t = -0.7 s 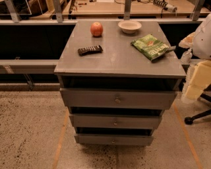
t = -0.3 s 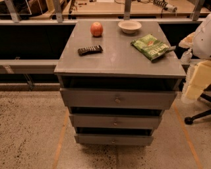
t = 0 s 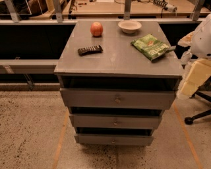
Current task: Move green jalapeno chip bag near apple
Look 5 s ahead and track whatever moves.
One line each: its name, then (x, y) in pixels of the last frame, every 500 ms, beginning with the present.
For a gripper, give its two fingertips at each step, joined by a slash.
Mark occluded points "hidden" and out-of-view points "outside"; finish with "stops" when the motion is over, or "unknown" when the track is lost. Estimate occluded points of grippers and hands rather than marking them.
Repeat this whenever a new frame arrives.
robot gripper: (181, 97)/(178, 43) (171, 84)/(182, 41) (164, 73)/(183, 36) (159, 67)/(182, 32) (154, 65)/(177, 31) (152, 60)/(176, 31) (152, 58)/(177, 32) (147, 57)/(171, 35) (143, 56)/(166, 38) (142, 56)/(163, 40) (144, 54)/(160, 43)

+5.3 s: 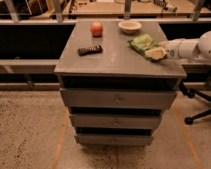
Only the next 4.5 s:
green jalapeno chip bag: (147, 47) (134, 40) (126, 36) (119, 33) (114, 31) (112, 33) (110, 36) stops
robot gripper: (146, 53)/(158, 44) (138, 45)/(144, 40) (131, 40)/(134, 36) (124, 36)/(127, 33) (119, 34)/(122, 30) (116, 34)/(120, 28) (112, 36)/(119, 24) (116, 37)/(130, 21) (120, 39)/(142, 18) (131, 37)/(155, 16)

